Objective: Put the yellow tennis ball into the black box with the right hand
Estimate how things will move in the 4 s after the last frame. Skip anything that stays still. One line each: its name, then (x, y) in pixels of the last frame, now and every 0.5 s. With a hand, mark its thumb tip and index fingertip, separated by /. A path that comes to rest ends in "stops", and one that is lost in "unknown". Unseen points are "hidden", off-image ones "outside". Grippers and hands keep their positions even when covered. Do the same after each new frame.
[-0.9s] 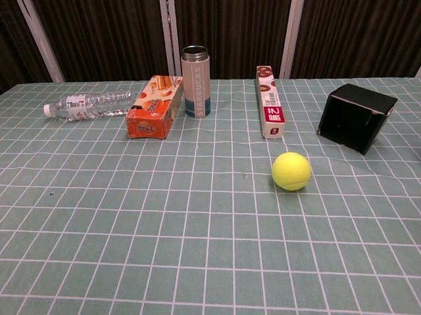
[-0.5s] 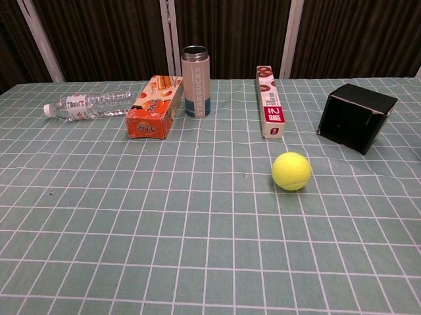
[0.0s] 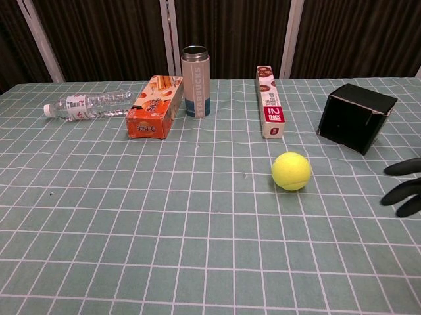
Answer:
yellow tennis ball: (291, 171) (291, 171) (290, 171) (300, 157) (317, 141) (339, 126) (356, 114) stops
black box: (357, 118) (357, 118) (357, 118) (357, 118) (357, 118) (359, 116) (366, 112) stops
black five-fingered robot hand: (420, 190)/(383, 171) (319, 207)/(293, 180) (283, 183)/(267, 165) (290, 149)/(280, 138) (306, 126)/(300, 118) (324, 111)/(323, 104) (340, 114)/(342, 103) (350, 118)/(346, 100) (391, 103)/(385, 82)

